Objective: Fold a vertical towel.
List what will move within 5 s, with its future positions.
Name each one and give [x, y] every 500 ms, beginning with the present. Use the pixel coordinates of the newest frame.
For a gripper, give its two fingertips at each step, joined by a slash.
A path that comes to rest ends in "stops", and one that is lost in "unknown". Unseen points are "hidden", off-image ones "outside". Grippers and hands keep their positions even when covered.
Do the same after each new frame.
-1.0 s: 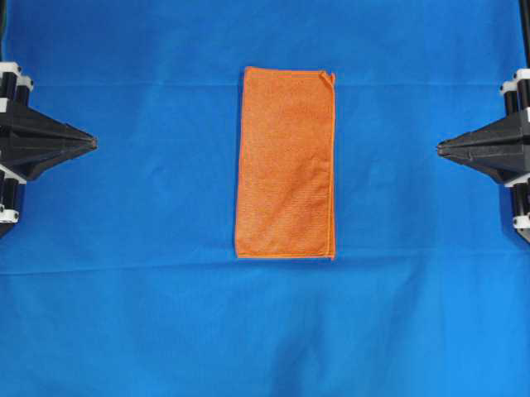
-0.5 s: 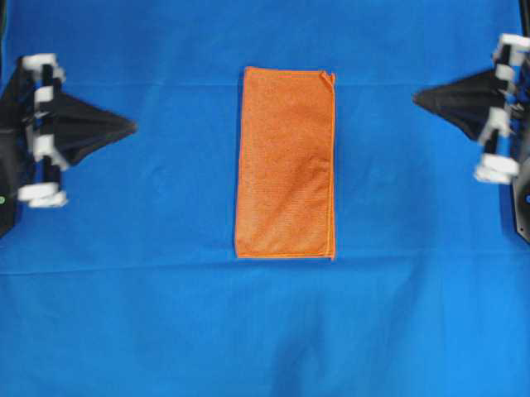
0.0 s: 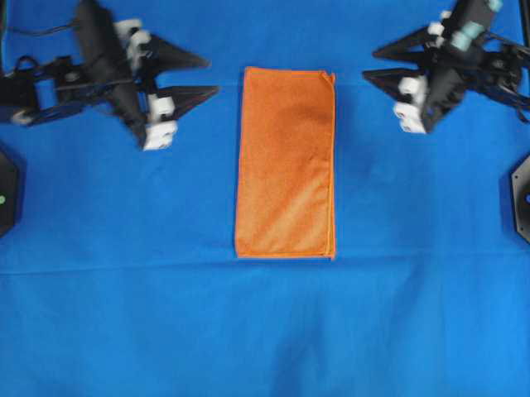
orange towel: [287, 164] [287, 164] [287, 163] [286, 161] [286, 151] [287, 129] [286, 149] [286, 169] [286, 176] stops
robot's left gripper: [207, 59]/[218, 94] [240, 46]/[259, 84] [237, 60]/[250, 85] [245, 77]/[247, 83] [244, 54]/[247, 59] [244, 39]/[247, 45] [244, 81]/[245, 88] [236, 174]/[236, 181] [239, 196]/[239, 203] [245, 194]/[243, 218] [231, 227]/[224, 257]
robot's right gripper: [358, 85]/[378, 46] [323, 80]/[345, 45] [321, 87]/[339, 59] [327, 80]/[334, 68] [330, 59]/[338, 47] [329, 40]/[337, 28] [334, 77]/[340, 62] [331, 164]/[335, 149] [329, 187]/[332, 172] [326, 207]/[332, 170] [337, 227]/[340, 180]

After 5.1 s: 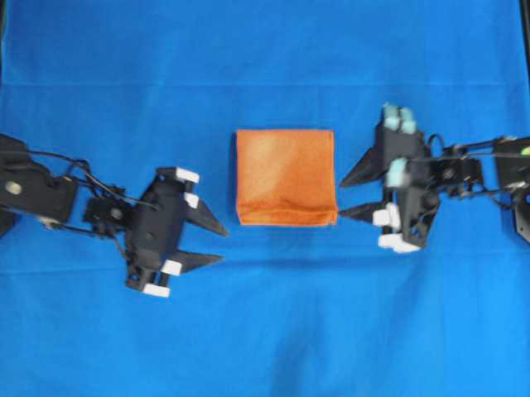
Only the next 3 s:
robot's left gripper: [228, 230]/[220, 261] [185, 210]/[175, 246] [109, 173]/[100, 212] [74, 160]/[68, 195] stops
robot's right gripper: [339, 226]/[342, 177] [383, 207]/[380, 150] [448, 187]/[445, 127] [460, 189]/[458, 134] [457, 184]/[457, 131] stops

